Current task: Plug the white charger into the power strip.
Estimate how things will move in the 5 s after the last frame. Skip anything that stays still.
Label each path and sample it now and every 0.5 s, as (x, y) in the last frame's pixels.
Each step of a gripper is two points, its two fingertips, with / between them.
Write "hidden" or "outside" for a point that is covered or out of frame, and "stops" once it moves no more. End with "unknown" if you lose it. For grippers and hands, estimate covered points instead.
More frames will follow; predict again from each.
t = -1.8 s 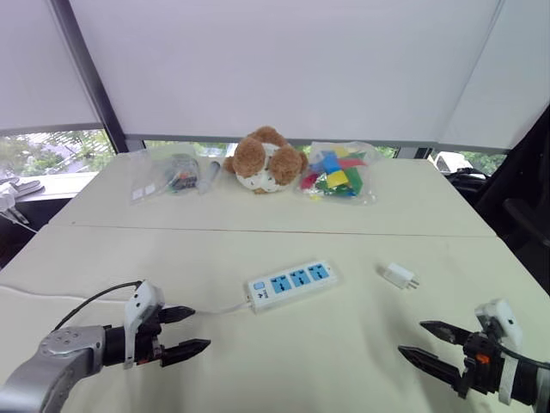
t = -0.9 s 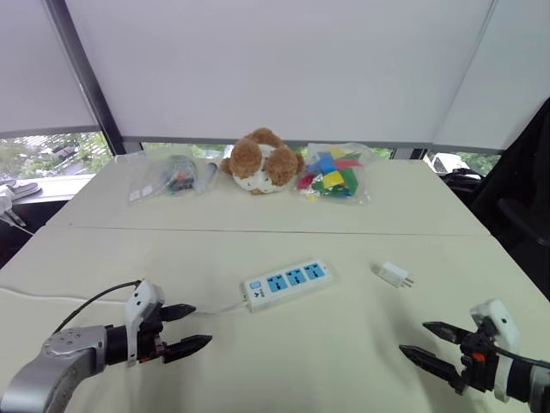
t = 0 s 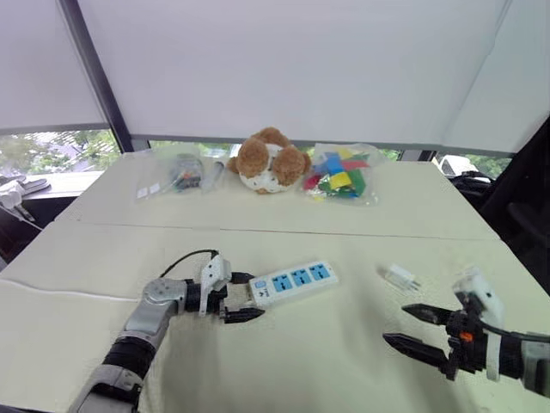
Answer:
white power strip with blue sockets: (293, 285) (300, 288) (305, 300) (312, 308) (317, 307) (319, 306) (320, 305) (320, 305) (321, 304) (321, 306) (321, 317)
white charger: (401, 278) (403, 279) (404, 279) (411, 282) (416, 285) (416, 285) (417, 285) (417, 284) (418, 283) (412, 279) (382, 257)
left gripper: (257, 278)/(266, 311) (266, 277)/(272, 308) (272, 283)/(274, 314) (278, 288)/(279, 322) (282, 289)/(284, 324) (283, 290)/(287, 324) (284, 290)/(289, 324) (285, 290)/(290, 323) (286, 290)/(291, 323) (286, 291)/(291, 323) (287, 294)/(286, 327)
right gripper: (401, 307)/(382, 336) (412, 305)/(391, 331) (436, 271)/(413, 294) (429, 252)/(412, 274) (414, 258)/(402, 280) (410, 265)/(398, 287) (407, 270)/(396, 291) (408, 271)/(398, 289) (408, 271)/(401, 287) (403, 266)/(396, 281) (376, 242)/(368, 254)

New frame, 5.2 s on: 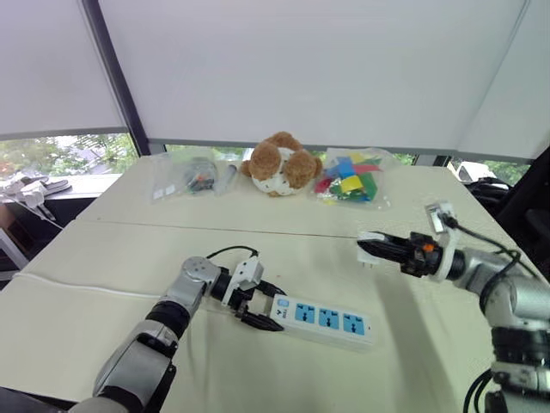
white power strip with blue sockets: (321, 321) (314, 319) (311, 320) (307, 321) (298, 323) (293, 326) (290, 328) (300, 326) (303, 324) (303, 323) (304, 319)
white charger: (370, 249) (344, 296) (344, 299) (340, 304) (332, 308) (326, 313) (321, 314) (334, 312) (338, 310) stops
left gripper: (287, 296)/(284, 329) (280, 293)/(277, 327) (278, 294)/(275, 328) (274, 296)/(271, 329) (266, 299)/(263, 332) (262, 303)/(260, 337) (259, 306)/(257, 340) (267, 303)/(265, 337) (271, 299)/(267, 334) stops
right gripper: (365, 232)/(357, 243) (336, 282)/(329, 296) (337, 285)/(330, 299) (333, 291)/(326, 305) (323, 294)/(318, 310) (317, 299)/(314, 314) (312, 300)/(309, 317) (329, 290)/(321, 323) (331, 288)/(323, 323) (326, 295)/(322, 310) (340, 284)/(334, 313)

